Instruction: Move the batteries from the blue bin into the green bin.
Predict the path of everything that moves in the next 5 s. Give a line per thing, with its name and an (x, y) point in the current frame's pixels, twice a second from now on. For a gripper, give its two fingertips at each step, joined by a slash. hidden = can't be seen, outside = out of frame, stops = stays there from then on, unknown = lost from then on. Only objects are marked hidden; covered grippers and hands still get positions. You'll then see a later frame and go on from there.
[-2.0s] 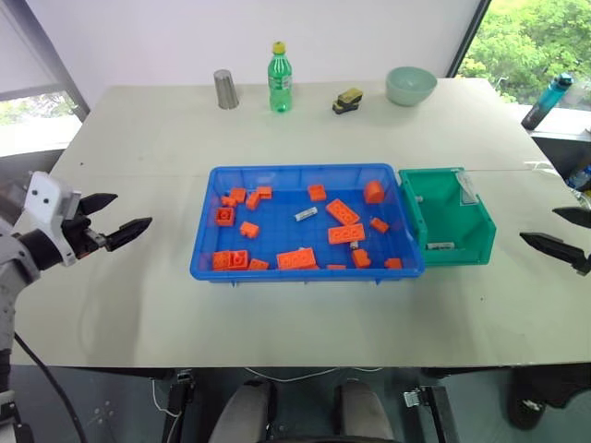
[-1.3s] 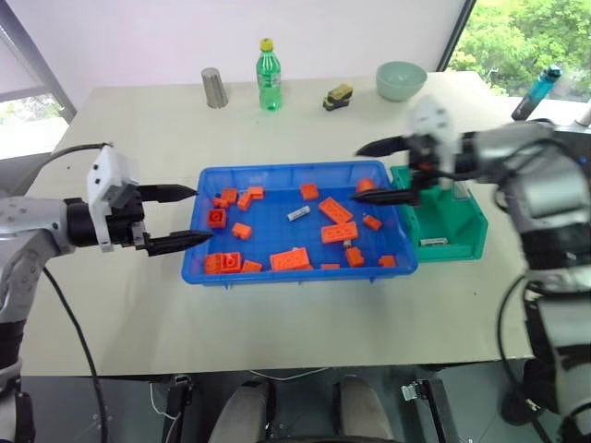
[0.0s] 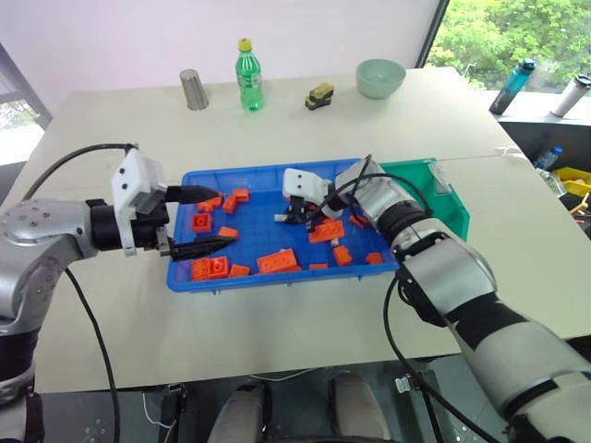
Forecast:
gray battery: (285, 218) (367, 175) (424, 201) (412, 213) hidden hidden hidden hidden hidden hidden hidden
gray battery: (281, 259) (289, 259) (290, 258) (288, 258) (290, 258) (290, 259) (288, 259) (288, 260) (281, 262) (279, 266) (307, 237)
long orange brick: (276, 261) (285, 260) (286, 259) (286, 259) (286, 259) (275, 250) (249, 234) (236, 242) (228, 241) stops
left gripper: (221, 194)/(237, 239) (242, 193)/(254, 237) (251, 190)/(261, 233) (252, 193)/(261, 235) (247, 197)/(259, 242) (239, 197)/(253, 241) (240, 194)/(255, 238) (245, 191)/(257, 237) (245, 197)/(258, 242) (239, 201)/(252, 246) (240, 201)/(253, 244)
right gripper: (286, 212)/(284, 221) (366, 172)/(364, 178) (420, 187)/(409, 199) (375, 160)/(355, 195) (292, 223)/(299, 262) (279, 229)/(287, 260) (261, 220)/(260, 242) (262, 217)/(262, 242) (277, 235)/(286, 260) (270, 248)/(282, 270) (304, 234)/(307, 244)

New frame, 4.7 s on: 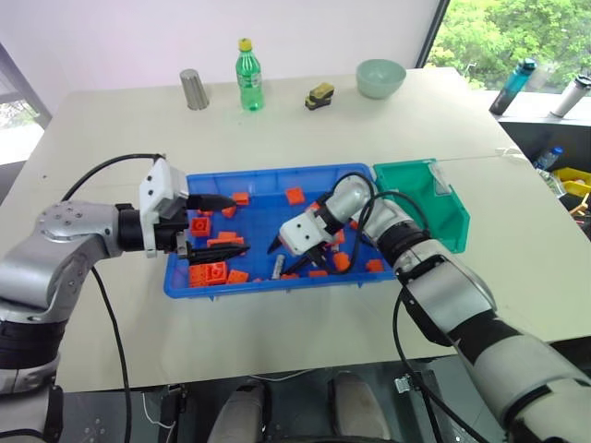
gray battery: (278, 268) (338, 207) (420, 163) hidden hidden hidden hidden (436, 217) hidden (440, 219) hidden
gray battery: (335, 242) (342, 243) (349, 244) hidden hidden hidden (349, 242) (349, 241) (348, 242) (353, 241) hidden
long orange brick: (225, 246) (233, 244) (242, 242) (241, 242) (240, 243) (239, 243) (239, 243) (238, 244) (236, 248) (239, 248) (242, 248)
long orange brick: (328, 237) (334, 237) (342, 237) (340, 237) (339, 237) (337, 237) (335, 234) (295, 231) (269, 235) stops
long orange brick: (321, 214) (329, 215) (338, 216) (337, 216) (335, 216) (334, 216) (333, 214) hidden (331, 213) (335, 213) (338, 214)
blue plastic bin: (283, 232) (291, 230) (300, 228) (299, 228) (297, 229) (296, 229) (296, 229) (295, 229) (295, 229) (299, 229) (302, 229)
left gripper: (237, 202)/(250, 247) (241, 199)/(254, 242) (247, 196)/(260, 237) (247, 195)/(260, 237) (247, 195)/(260, 237) (245, 194)/(259, 237) (245, 191)/(259, 234) (247, 189)/(262, 232) (251, 191)/(265, 235) (268, 188)/(279, 232) (268, 187)/(279, 231)
right gripper: (268, 253)/(281, 274) (337, 205)/(337, 214) (421, 165)/(416, 172) (381, 188)/(378, 203) (340, 211)/(340, 234) (320, 230)/(321, 257) (324, 225)/(323, 248) (288, 221)/(285, 241) (319, 197)/(300, 223) (357, 213)/(336, 239) (360, 206)/(345, 224)

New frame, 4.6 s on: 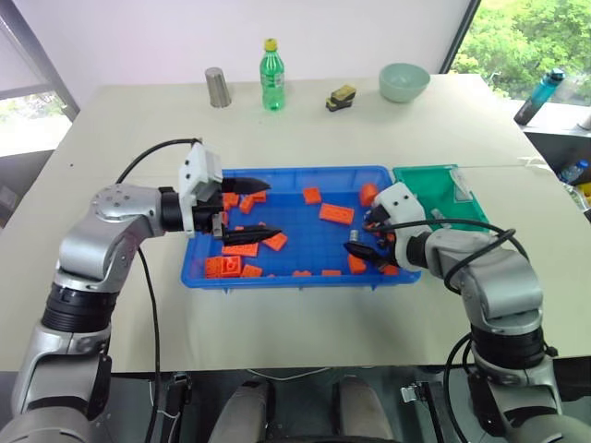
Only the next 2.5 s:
gray battery: (354, 241) hidden hidden hidden hidden (421, 214)
left gripper: (272, 186)/(283, 231) (268, 188)/(279, 231) (264, 189)/(275, 231) (244, 185)/(256, 225) (202, 175)/(219, 211) (169, 167)/(188, 200)
right gripper: (364, 218)/(344, 244) (360, 202)/(345, 219) (355, 187)/(347, 195) (419, 161)/(409, 169) (505, 182)/(486, 197) (573, 198)/(548, 220)

